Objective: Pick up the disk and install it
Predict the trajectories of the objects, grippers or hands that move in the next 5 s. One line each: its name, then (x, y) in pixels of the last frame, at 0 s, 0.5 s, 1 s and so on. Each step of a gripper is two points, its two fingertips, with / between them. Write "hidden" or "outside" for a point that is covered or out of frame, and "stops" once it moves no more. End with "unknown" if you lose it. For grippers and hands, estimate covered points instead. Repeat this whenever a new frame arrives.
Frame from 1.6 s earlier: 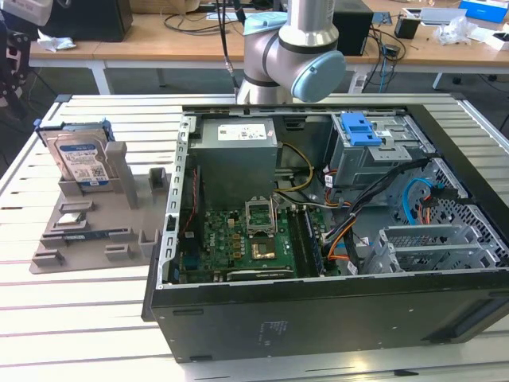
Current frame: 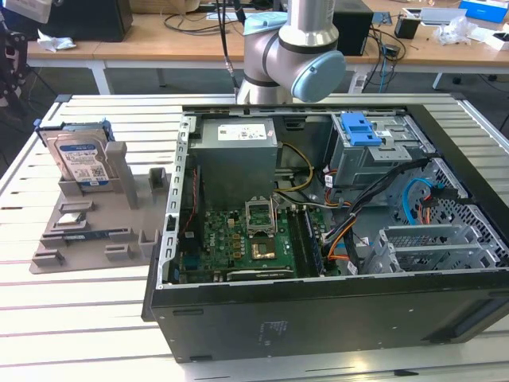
black two-finger gripper: (14, 115)/(25, 103) (12, 115)/(24, 103) (11, 114)/(23, 102) (10, 112)/(22, 99) (9, 110)/(21, 95) (8, 108)/(21, 92) (6, 106)/(20, 89) (7, 104)/(20, 88) (8, 101)/(21, 88) (9, 98)/(21, 86) (11, 96)/(23, 85)

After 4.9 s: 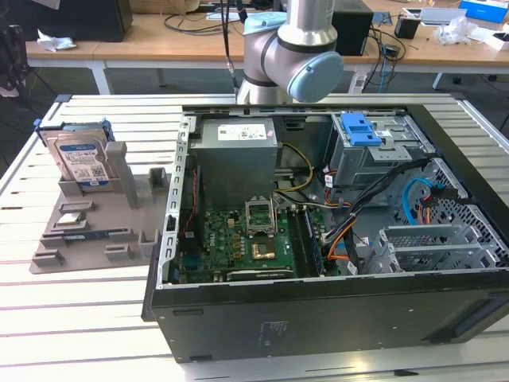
black two-finger gripper: (10, 96)/(22, 85) (12, 96)/(24, 85) (14, 96)/(26, 85) (15, 96)/(28, 85) (17, 96)/(30, 84) (22, 99)/(36, 87) (30, 105)/(44, 94) (44, 121)/(55, 108) (49, 128)/(60, 116) (52, 133)/(63, 121) (53, 135)/(66, 126)

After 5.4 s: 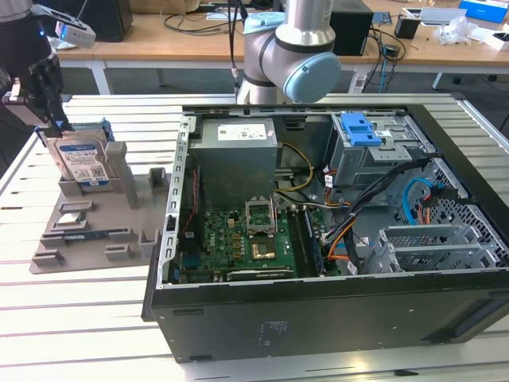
black two-finger gripper: (54, 137)/(68, 130) (57, 142)/(69, 134) (60, 146)/(70, 138) (62, 151)/(71, 142) (63, 152)/(71, 143) (64, 152)/(70, 144) (64, 152)/(70, 144) (64, 152)/(70, 144) (63, 151)/(70, 143) (62, 150)/(69, 142) (60, 146)/(66, 138)

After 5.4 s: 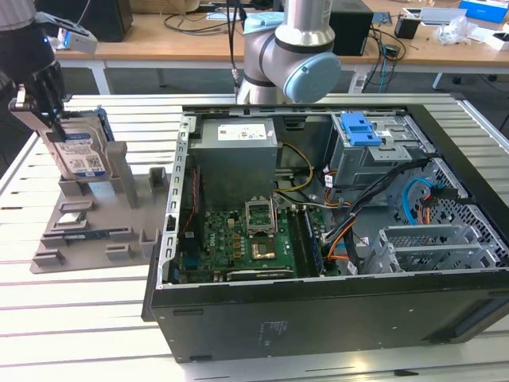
hard disk in blue caddy: (79, 146) (72, 132) (66, 118) (62, 106) (59, 94) (55, 81) (51, 71) (46, 60) (41, 48) (35, 36) (31, 26)
black two-finger gripper: (57, 141)/(64, 133) (49, 125)/(56, 117) (41, 110)/(48, 102) (34, 97)/(42, 89) (27, 83)/(36, 76) (20, 70)/(29, 62) (15, 58)/(23, 51) (8, 45)/(17, 38) (4, 37)/(13, 29) outside outside

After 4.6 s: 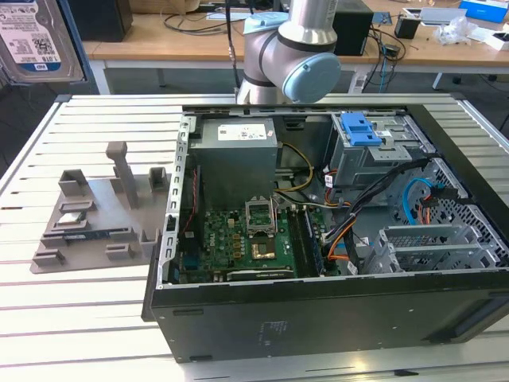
hard disk in blue caddy: (34, 33) (30, 25) (25, 16) (33, 17) (41, 17) (51, 20) (60, 22) (75, 22) (95, 23) (117, 23) (136, 23)

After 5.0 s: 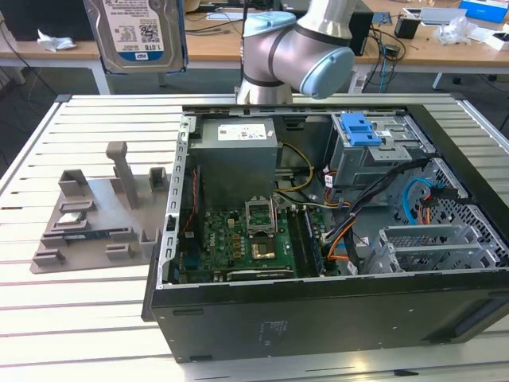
hard disk in blue caddy: (136, 23) (147, 24) (159, 24) (172, 24) (184, 24) (197, 25) (210, 26) (225, 27) (239, 27) (253, 28) (260, 29)

